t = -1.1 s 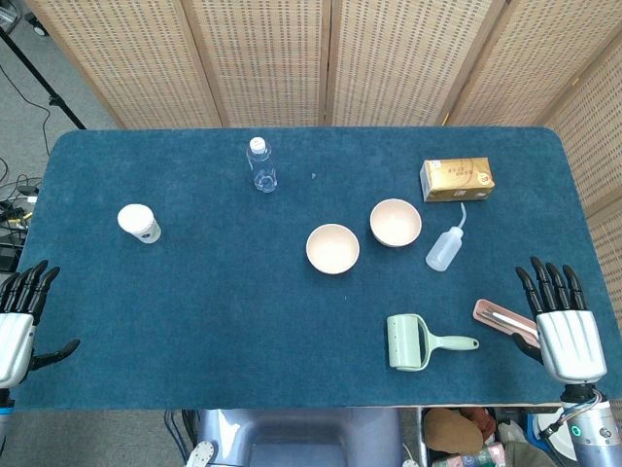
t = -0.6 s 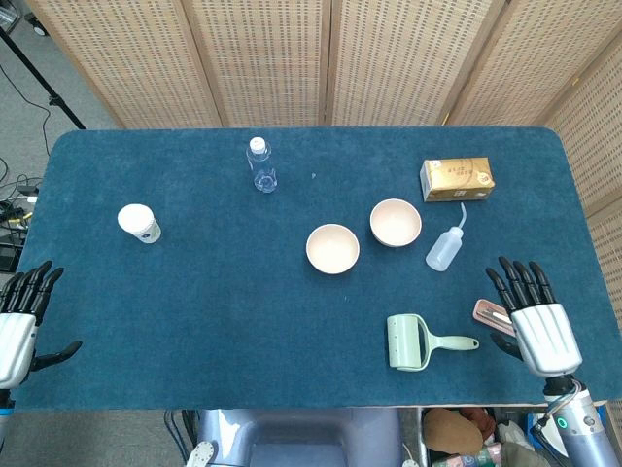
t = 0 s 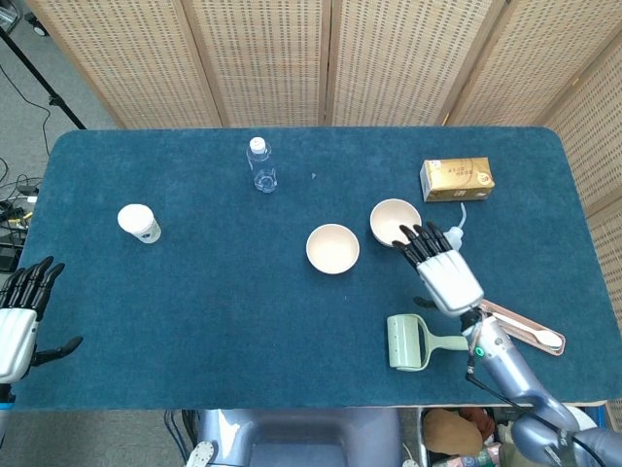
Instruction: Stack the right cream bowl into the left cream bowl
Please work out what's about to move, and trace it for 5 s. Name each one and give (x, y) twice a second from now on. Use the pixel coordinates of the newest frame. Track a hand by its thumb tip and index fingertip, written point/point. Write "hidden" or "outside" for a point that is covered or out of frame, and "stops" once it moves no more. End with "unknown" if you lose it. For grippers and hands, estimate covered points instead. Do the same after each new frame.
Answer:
cream bowl: (396, 223) (396, 223) (396, 223) (393, 220) (373, 221) (336, 231) (315, 237) (323, 242) (327, 244) stops
left robot hand: (82, 339)/(64, 264) (78, 333)/(58, 259) (76, 328)/(55, 254) (75, 326)/(53, 253) (75, 327)/(52, 253) (76, 328)/(53, 254) stops
right robot hand: (414, 299)/(394, 242) (402, 272)/(385, 227) (404, 255)/(392, 219) (403, 246)/(395, 222) (387, 248)/(378, 229) (353, 259)/(343, 240) (333, 263)/(321, 245) (338, 267)/(328, 249) (340, 268)/(329, 248) (342, 272)/(323, 245) (344, 280)/(317, 246)

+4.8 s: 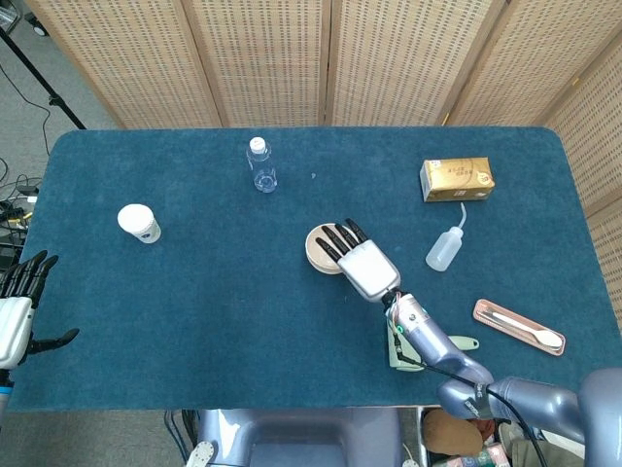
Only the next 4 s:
left robot hand: (78, 330)/(57, 256) (78, 331)/(57, 257) (79, 332)/(59, 258) (80, 332)/(59, 258) (80, 333)/(60, 259) (80, 333)/(59, 259) (80, 333)/(59, 259) (80, 333)/(59, 259) (83, 337)/(68, 263)
right robot hand: (344, 275)/(316, 239) (345, 287)/(319, 257) (344, 292)/(320, 265) (344, 292)/(320, 267) (343, 295)/(322, 270) (343, 297)/(321, 271) (344, 305)/(320, 278) (343, 308)/(318, 278) (387, 303)/(366, 256)

